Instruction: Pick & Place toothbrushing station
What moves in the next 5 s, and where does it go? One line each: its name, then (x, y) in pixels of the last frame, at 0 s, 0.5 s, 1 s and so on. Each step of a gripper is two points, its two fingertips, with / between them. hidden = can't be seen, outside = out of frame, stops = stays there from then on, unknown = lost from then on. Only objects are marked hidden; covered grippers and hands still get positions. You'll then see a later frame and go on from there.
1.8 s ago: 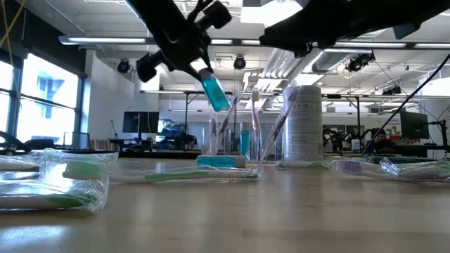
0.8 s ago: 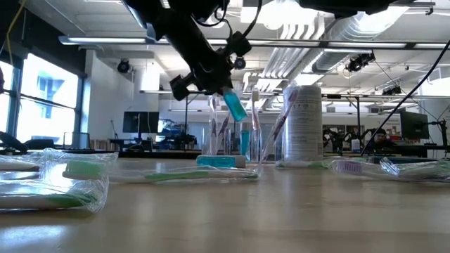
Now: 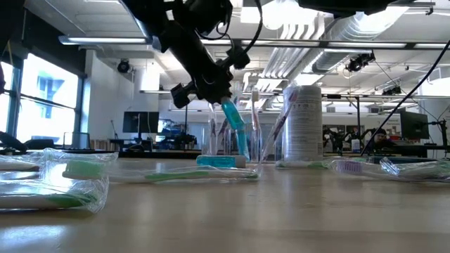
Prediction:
blue mouthwash bottle: (231, 113) (229, 125) (226, 139) stops
blue mouthwash bottle: (242, 141) (234, 142) (229, 141) stops
clear plastic organizer: (242, 143) (237, 144) (230, 144) stops
wrapped purple toothbrush: (213, 126) (208, 126) (202, 126) stops
wrapped purple toothbrush: (224, 125) (218, 127) (212, 129) (213, 127) stops
wrapped purple toothbrush: (279, 124) (274, 123) (268, 122) stops
robot's left gripper: (229, 96)/(224, 99) (227, 105)/(221, 108) (231, 119)/(219, 125) (234, 112)/(222, 118) (243, 69)/(233, 80) (196, 63)/(187, 73) (128, 106)/(117, 110) (100, 151)/(85, 158) (98, 159)/(83, 165) (109, 161)/(94, 167) (119, 164)/(104, 171)
robot's right gripper: (300, 2)/(300, 2) (300, 4)/(300, 4) (300, 6)/(300, 6) (301, 7)/(301, 7) (302, 13)/(302, 13) (303, 15)/(303, 15) (306, 31)/(306, 31) (355, 48)/(355, 48) (386, 27)/(386, 27) (417, 65)/(420, 76) outside

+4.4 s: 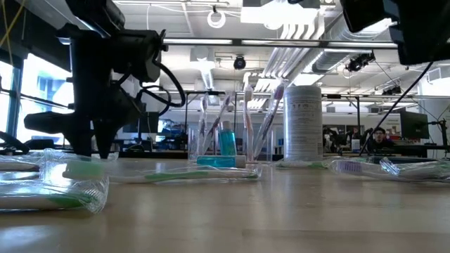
blue mouthwash bottle: hidden hidden hidden hidden hidden (433, 103) (351, 90) (268, 77) (228, 78) (225, 95) (232, 110)
robot's left gripper: (105, 160)/(91, 167) (117, 163)/(103, 170) (125, 163)/(111, 170) (125, 164)/(112, 171) (126, 164)/(112, 171) (128, 164)/(114, 171) (129, 164)/(115, 171) (125, 165)/(111, 172) (119, 167)/(107, 173) (122, 167)/(110, 173) (126, 167)/(116, 174)
robot's right gripper: (412, 59)/(414, 65) outside outside outside outside (418, 101)/(415, 109) (269, 56)/(269, 57) (228, 60)/(229, 60) (217, 62)/(219, 63) (219, 80)/(219, 82) (225, 95)/(226, 96)

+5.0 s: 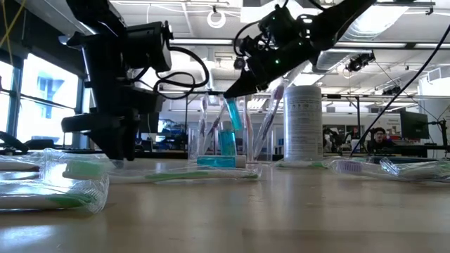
blue mouthwash bottle: (232, 110) (230, 115) (232, 119) (236, 129) (239, 141) stops
robot's left gripper: (126, 167)/(116, 174) (134, 166)/(123, 173) (134, 166)/(123, 173) (135, 166)/(124, 172) (135, 166)/(124, 172) (134, 166)/(123, 173) (132, 167)/(123, 173) (141, 166)/(133, 172) (144, 165)/(137, 171) (149, 164)/(142, 170) (150, 164)/(142, 170)
robot's right gripper: (225, 95)/(226, 96) (223, 97)/(224, 98) (224, 102)/(226, 102) (225, 104)/(229, 105) (222, 78)/(226, 80) (244, 17)/(244, 25) (304, 49)/(297, 61) (336, 94)/(338, 95) (342, 120)/(340, 118) (332, 139)/(330, 138) (331, 157)/(329, 155)

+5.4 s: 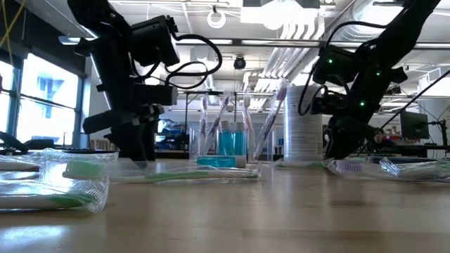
wrapped green toothbrush: (314, 164) (324, 147) (334, 129) (345, 111) (322, 52) (284, 53) (278, 70) (277, 80) (275, 90) (273, 99) (272, 114)
wrapped purple toothbrush: (270, 122) (270, 122) (270, 122) (270, 122) (266, 122) (265, 122) (265, 122) (261, 121) (256, 121) (251, 121) (251, 121)
robot's right gripper: (335, 176)/(333, 173) (331, 175)/(331, 174) (344, 155)/(344, 155) (341, 112)/(340, 112) (325, 46)/(324, 46) (287, 51)/(286, 50) (284, 64)/(283, 63) (284, 94)/(283, 94) (284, 96)/(283, 95) (281, 90)/(280, 90) (282, 102)/(281, 101)

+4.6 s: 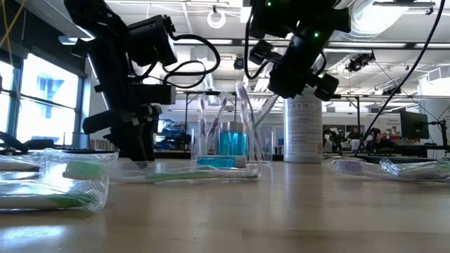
wrapped green toothbrush: (273, 100) (272, 117) (265, 122) (267, 123) stops
robot's left gripper: (148, 165)/(141, 171) (147, 166)/(140, 171) (147, 166)/(140, 172) (147, 166)/(139, 172) (147, 166)/(140, 172) (147, 166)/(140, 172) (144, 167)/(137, 172) (119, 154)/(109, 158) (53, 134)/(42, 131) (49, 132)/(12, 129) (25, 119)/outside
robot's right gripper: (282, 91)/(281, 91) (281, 105)/(280, 105) (268, 112)/(263, 108) (270, 110)/(255, 96) (270, 79)/(258, 61) (285, 33)/(287, 15) (301, 34)/(312, 33) (316, 87)/(321, 92) (305, 91)/(308, 95) (300, 84)/(302, 89) (298, 83)/(301, 87)

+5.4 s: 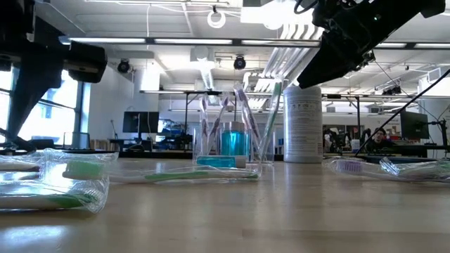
wrapped purple toothbrush: (15, 166) (15, 167) (7, 164) (79, 114) (151, 63) (209, 29) (210, 63) (207, 91) (204, 115) (205, 122) (207, 121)
wrapped green toothbrush: (46, 200) (48, 199) (84, 189) (87, 189) (90, 188) stops
robot's left gripper: (4, 139)/outside (4, 161)/outside outside (13, 135)/(12, 135) (147, 47)/(147, 47) (211, 22)/(211, 22) (214, 66)/(214, 66) (206, 90)/(206, 90) (206, 116)/(206, 116) (204, 125)/(207, 121) (206, 121)/(209, 116)
robot's right gripper: (298, 82)/(300, 87) (295, 85)/(299, 89) (294, 85)/(298, 89) (294, 85)/(298, 89) (293, 89)/(297, 92) (288, 99)/(291, 99) (281, 89)/(284, 90) stops

